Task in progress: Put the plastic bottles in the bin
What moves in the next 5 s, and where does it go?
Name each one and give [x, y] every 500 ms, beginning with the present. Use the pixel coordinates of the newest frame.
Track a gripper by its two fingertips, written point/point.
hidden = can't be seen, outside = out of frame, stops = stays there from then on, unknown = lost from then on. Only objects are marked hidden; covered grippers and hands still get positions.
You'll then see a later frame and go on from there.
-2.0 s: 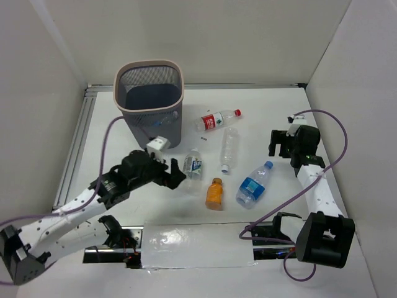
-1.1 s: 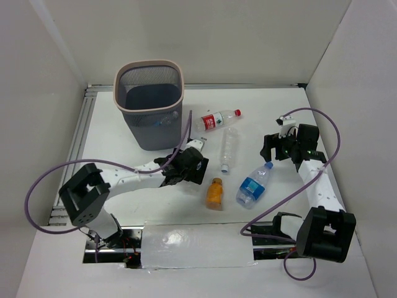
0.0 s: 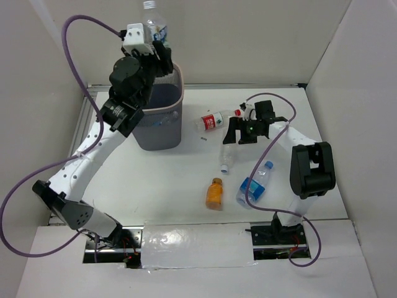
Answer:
clear bottle with green-blue label: [158, 36] [145, 72] [154, 96] [162, 111] [165, 116] [166, 112] [166, 112] hidden hidden [166, 112] [166, 112]
clear unlabelled bottle: [228, 150] [230, 141] [236, 115] [221, 68] [158, 76] [146, 113] [146, 113] hidden hidden hidden hidden
small orange bottle: [215, 194] [215, 194] [215, 194] [215, 194] [215, 194] [215, 193] [219, 191] [196, 94] [164, 79] [153, 114] [150, 114]
robot's left gripper: [153, 50]/[171, 49] [133, 78]/[155, 75] [192, 119]/[214, 132] [182, 186]/[200, 197] [186, 192]/[203, 201] [206, 189]/[223, 199] [212, 195]/[222, 200] [201, 94]/[215, 97] [149, 73]/[167, 72] [160, 78]/[184, 81] [176, 158]/[196, 167]
robot's right gripper: [224, 142]/[238, 143] [219, 145]/[236, 146] [227, 142]/[235, 143] [213, 60]/[221, 54] [143, 75]/[152, 65] [223, 65]/[231, 61] [261, 145]/[277, 132] [269, 159]/[270, 157] [264, 172]/[269, 150] [264, 188]/[262, 166] [261, 196]/[255, 176]

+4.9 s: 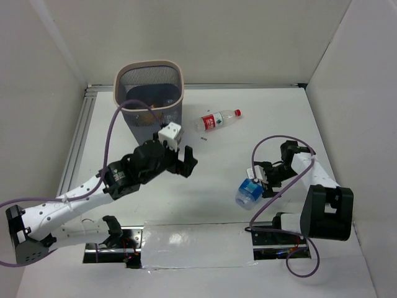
bottle with blue label and cap: [253, 187] [252, 187] [232, 119] [164, 34] [140, 87] [142, 94] stops
bottle with red label and cap: [217, 120] [217, 120] [217, 120] [217, 120] [217, 120] [217, 120] [217, 120] [217, 122] [222, 106] [195, 47] [160, 67]
robot's left gripper: [177, 150]/[197, 160] [180, 174]/[199, 182] [176, 187]/[194, 195] [187, 186]/[204, 198] [192, 183]/[208, 197] [186, 183]/[203, 196] [178, 186]/[196, 197] [174, 188]/[192, 197] [174, 188]/[192, 197] [177, 187]/[195, 196] [177, 184]/[195, 194]
robot's right gripper: [262, 197]/[256, 177] [259, 192]/[253, 178] [242, 127]/[242, 124] [165, 42]/[168, 35] [143, 71]/[153, 56] [211, 49]/[222, 32] [211, 114]/[206, 95] [217, 131]/[210, 114] [216, 125]/[215, 117] [194, 41]/[201, 29] [139, 61]/[145, 48]

